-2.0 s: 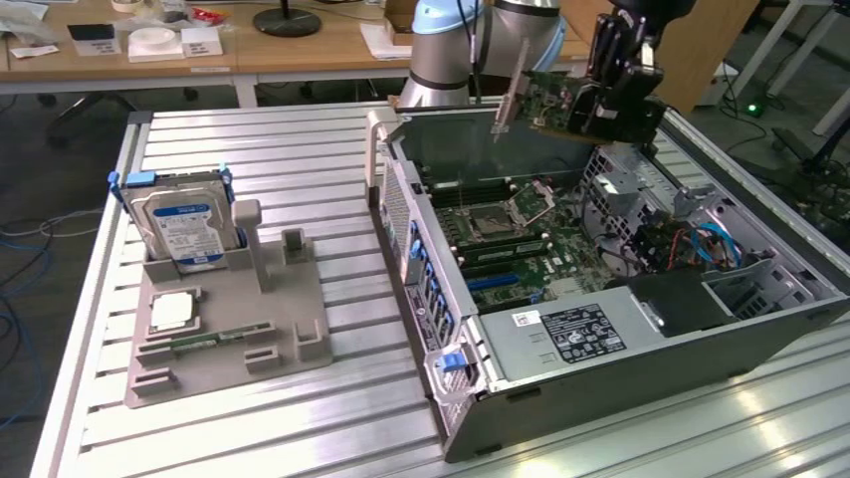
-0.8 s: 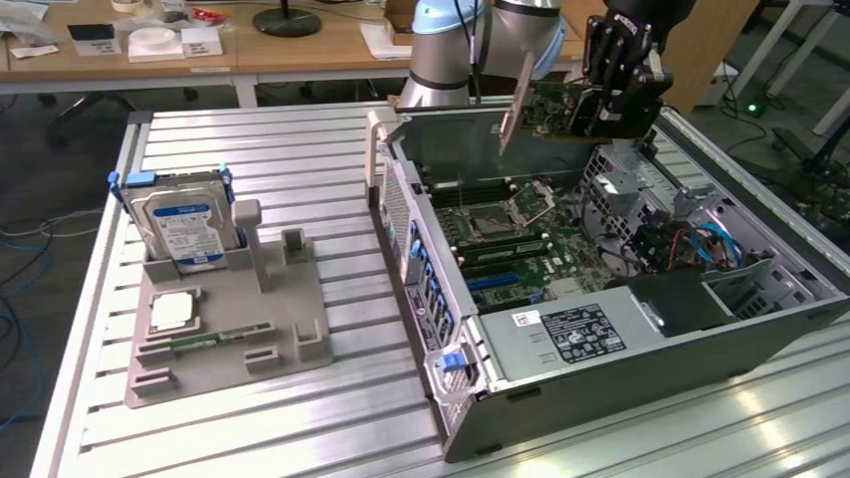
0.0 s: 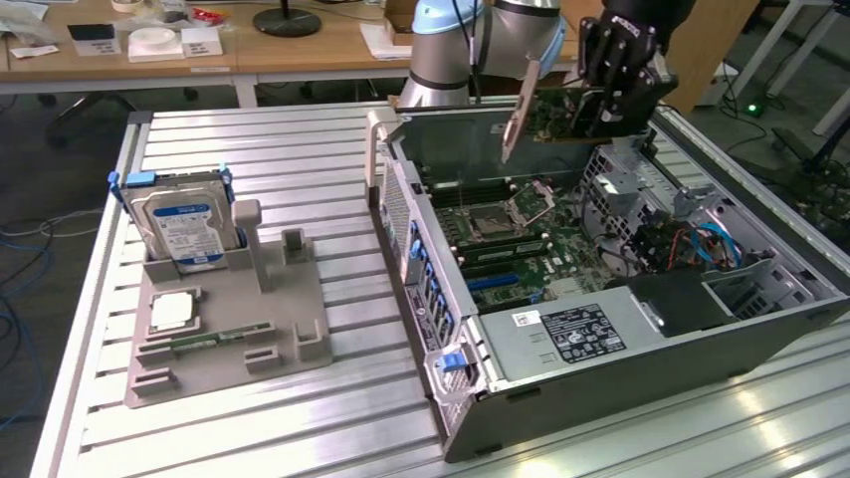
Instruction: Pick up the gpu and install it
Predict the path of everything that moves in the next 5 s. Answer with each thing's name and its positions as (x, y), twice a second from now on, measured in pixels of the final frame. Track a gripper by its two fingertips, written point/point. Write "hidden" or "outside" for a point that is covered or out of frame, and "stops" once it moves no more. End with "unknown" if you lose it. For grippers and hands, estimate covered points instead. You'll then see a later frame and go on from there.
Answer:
graphics card with metal bracket: (582, 113) (581, 115) (579, 119) (576, 125) (570, 131) (563, 138) (557, 146) (549, 154) (542, 162) (538, 169) (534, 177)
black two-finger gripper: (578, 129)/(578, 119) (578, 131)/(576, 122) (576, 135)/(574, 126) (573, 141)/(570, 132) (568, 147)/(565, 138) (562, 154)/(559, 145) (557, 161)/(554, 151) (549, 169)/(547, 160) (542, 176)/(539, 167) (537, 184)/(535, 174) (533, 191)/(530, 182)

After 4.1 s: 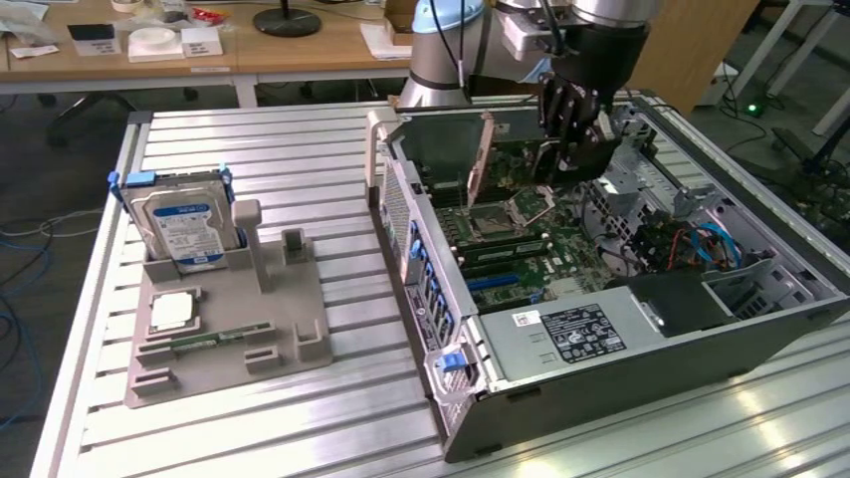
graphics card with metal bracket: (541, 163) (537, 171) (534, 178) (530, 186) (527, 194) (522, 203) (519, 213) (515, 220) (512, 226) (510, 232) (508, 239)
black two-finger gripper: (541, 178)/(538, 169) (536, 185)/(534, 176) (532, 192)/(530, 183) (528, 200)/(526, 190) (524, 207)/(521, 198) (520, 217)/(518, 207) (517, 227)/(515, 218) (514, 233)/(511, 223) (511, 238)/(508, 229) (508, 244)/(506, 235) (506, 250)/(504, 241)

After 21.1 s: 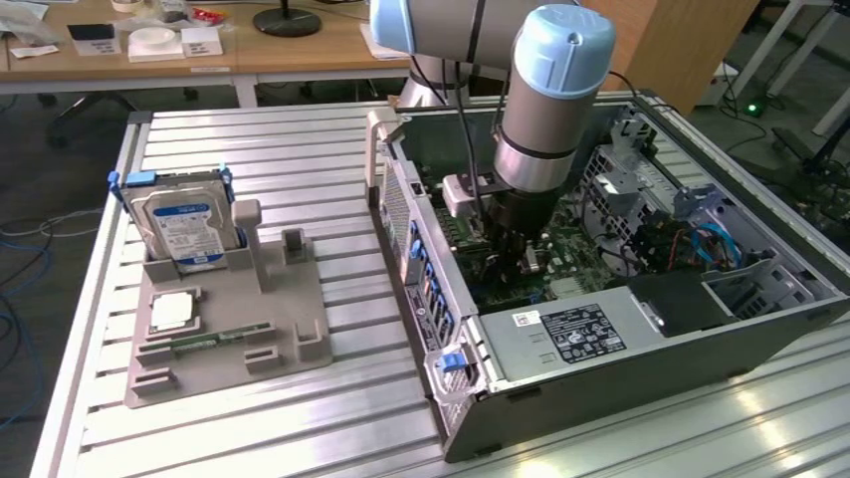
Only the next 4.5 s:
black two-finger gripper: (491, 283)/(487, 268) (493, 282)/(487, 265) (496, 278)/(489, 259) (501, 268)/(494, 250) (506, 258)/(499, 240) (510, 248)/(503, 232) (509, 245)/(505, 235) stops

